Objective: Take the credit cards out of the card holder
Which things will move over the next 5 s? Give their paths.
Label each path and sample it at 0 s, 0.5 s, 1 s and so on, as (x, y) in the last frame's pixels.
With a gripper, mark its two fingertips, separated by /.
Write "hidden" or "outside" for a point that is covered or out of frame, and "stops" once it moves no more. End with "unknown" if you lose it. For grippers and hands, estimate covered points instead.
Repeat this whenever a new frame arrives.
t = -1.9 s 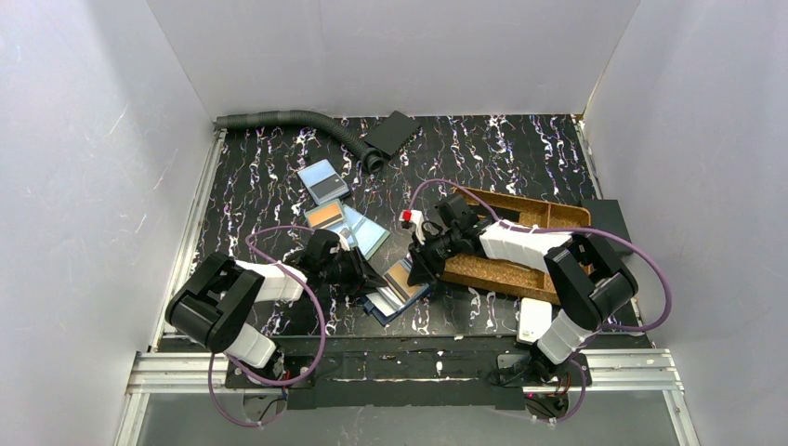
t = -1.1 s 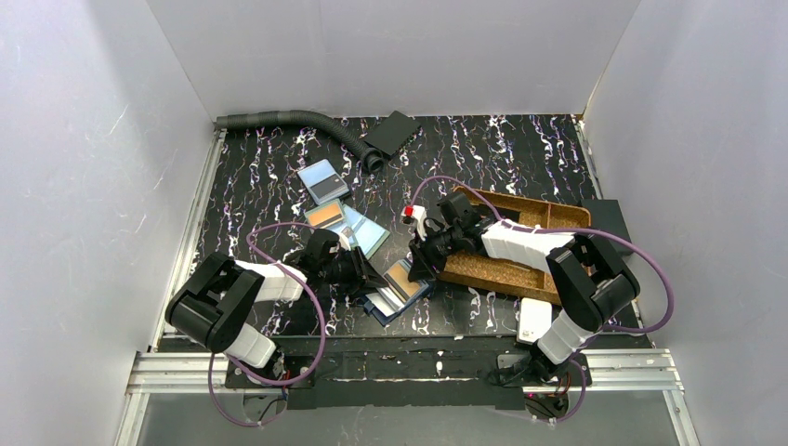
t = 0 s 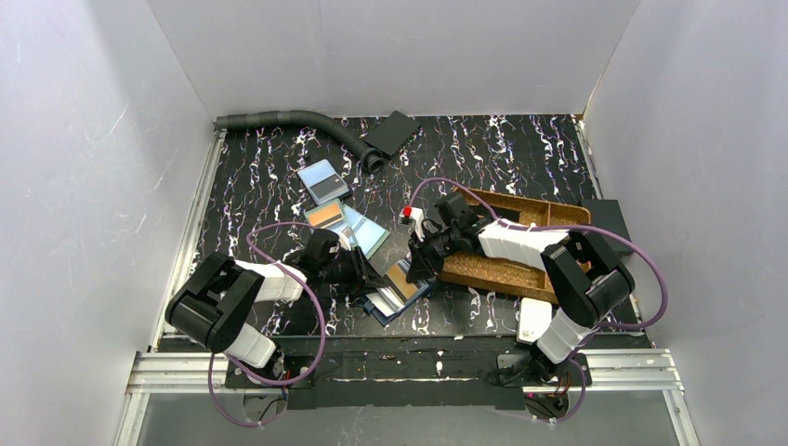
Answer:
dark blue card holder: (398, 291) (394, 291) (393, 289) (396, 281) stops
orange credit card: (401, 281) (400, 281) (399, 279) (402, 271) (405, 266) (406, 265) (406, 265) stops
robot's left gripper: (383, 288)/(387, 284) (382, 288)/(387, 285) (381, 284)/(387, 281) (378, 288)/(384, 284) (380, 259)/(386, 255) (394, 252)/(398, 249) (401, 260)/(403, 258) (391, 277)/(394, 273) (393, 273)/(397, 269) (389, 266)/(393, 263) (388, 267)/(392, 263)
robot's right gripper: (406, 280)/(407, 278) (405, 283)/(405, 282) (407, 277)/(407, 277) (410, 269)/(410, 269) (411, 266)/(411, 266) (411, 265)/(411, 265) stops

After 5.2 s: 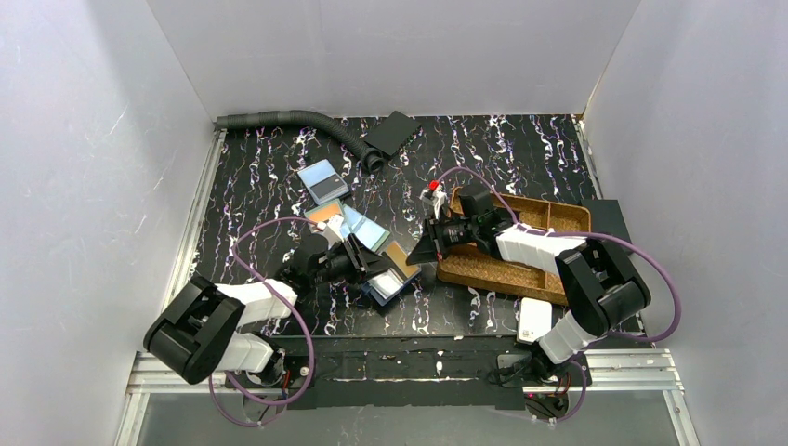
orange credit card: (400, 261) (400, 260) (401, 256) (401, 258) (401, 262) (399, 268) (396, 272) (392, 280) (390, 282) stops
robot's left gripper: (388, 267)/(392, 263) (391, 267)/(395, 263) (393, 261)/(396, 257) (393, 261)/(394, 260) (393, 265)/(394, 265) (390, 273)/(390, 272) (386, 278)/(386, 278) (382, 286)/(383, 285) (380, 289)/(381, 288) stops
robot's right gripper: (406, 260)/(406, 260) (406, 261)/(406, 261) (406, 258)/(406, 258) (408, 258)/(408, 258) (408, 264)/(409, 264) (408, 269)/(408, 269) (407, 268)/(408, 268) (407, 265)/(409, 264) (407, 271)/(409, 268) (408, 281)/(410, 277) (404, 291)/(405, 284)

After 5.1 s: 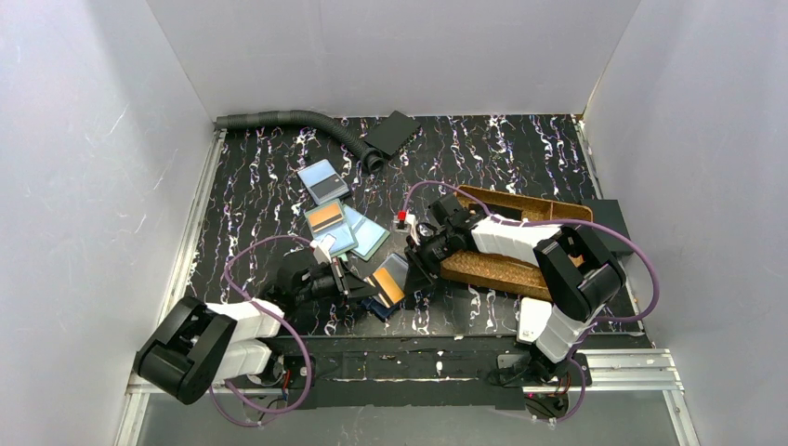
orange credit card: (387, 286) (390, 280) (395, 276) (416, 256) (454, 224) (483, 208) hidden hidden hidden hidden hidden
robot's left gripper: (378, 290)/(378, 290) (382, 284)/(382, 284) (383, 283)/(385, 282) (364, 263)/(375, 261) (363, 270)/(375, 265) (371, 246)/(382, 241) (368, 222)/(386, 217) (357, 208)/(381, 208) (355, 209)/(381, 209) (355, 211)/(381, 211) (351, 218)/(377, 217)
robot's right gripper: (403, 292)/(405, 284) (398, 286)/(400, 278) (396, 276)/(396, 276) (420, 254)/(420, 254) (477, 213)/(477, 213) (503, 211)/(503, 211) (521, 219)/(521, 219) (515, 223)/(515, 223) (512, 229)/(512, 229) (500, 230)/(500, 230) (490, 235)/(491, 228)

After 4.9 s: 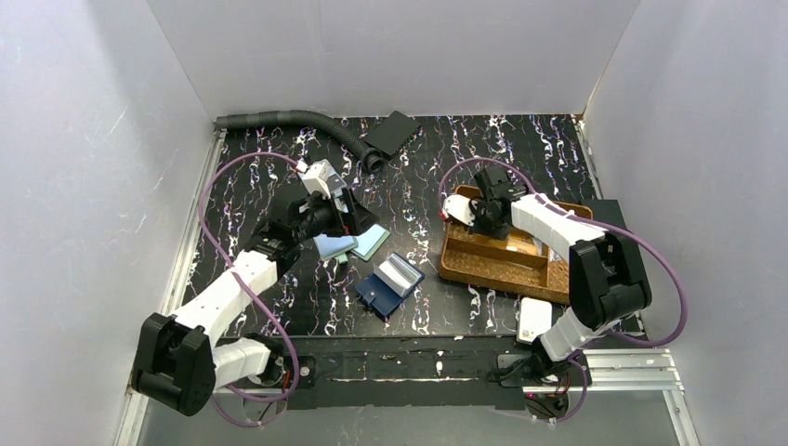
robot's left gripper: (352, 217)/(378, 217) (352, 218)/(377, 217) (363, 244)/(381, 228) (374, 259)/(397, 252) (387, 254)/(401, 250) (389, 266)/(397, 263) (378, 283)/(386, 280) (374, 288)/(384, 283) (375, 288)/(386, 282) stops
robot's right gripper: (493, 235)/(494, 230) (476, 224)/(478, 216) (453, 246)/(454, 238) (426, 246)/(427, 243) (414, 265)/(414, 265) (404, 269)/(404, 269) (395, 286)/(395, 286) (389, 286)/(389, 285) (396, 284)/(400, 278) stops

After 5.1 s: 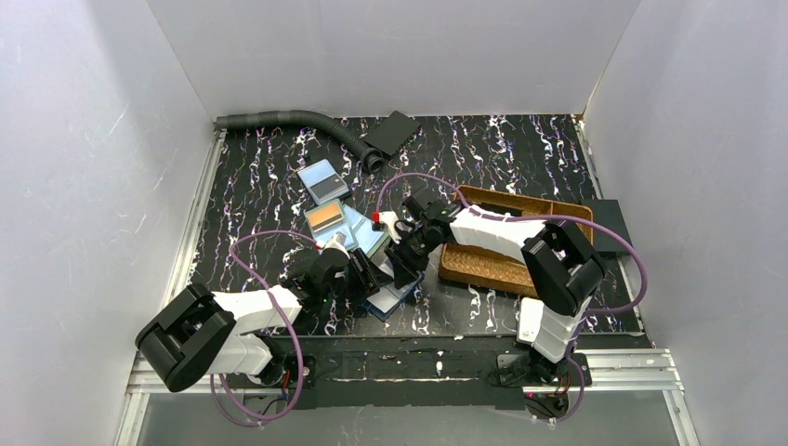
robot's left gripper: (379, 287)/(391, 278) (378, 288)/(392, 277) (385, 285)/(392, 279) (383, 289)/(385, 288) (382, 291)/(385, 289) (381, 293)/(384, 291) (381, 296)/(387, 294) (380, 301)/(396, 296) (376, 295)/(398, 288) (363, 289)/(380, 284) (384, 283)/(390, 282)
robot's right gripper: (395, 287)/(399, 279) (390, 292)/(393, 286) (392, 292)/(394, 287) (399, 276)/(400, 269) (405, 279)/(407, 272) (399, 276)/(399, 275) (391, 282)/(391, 282) (384, 293)/(384, 293) (379, 297)/(379, 297) stops

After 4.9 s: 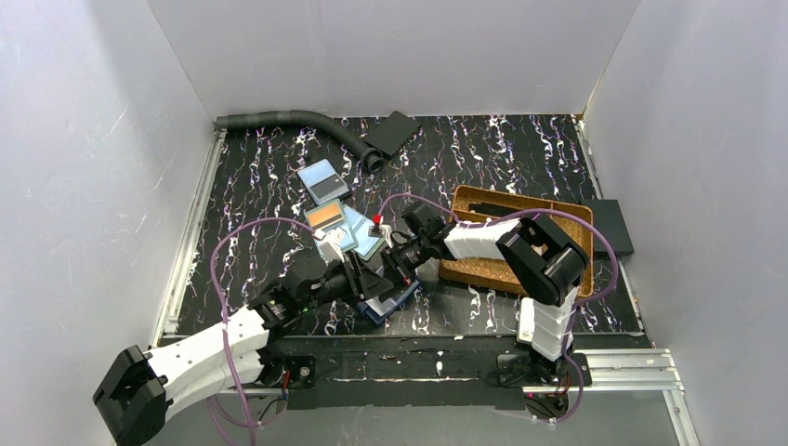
robot's left gripper: (383, 284)/(391, 282) (377, 281)/(381, 280) (374, 279)/(377, 278) (374, 287)/(377, 286) (374, 289)/(376, 288) stops
robot's right gripper: (379, 299)/(379, 299) (378, 302)/(378, 302) (379, 305)/(379, 305) (379, 306)/(379, 306) (381, 308)/(381, 308) (387, 307)/(387, 307) (395, 302)/(395, 302) (403, 285)/(403, 284) (407, 278)/(407, 278) stops

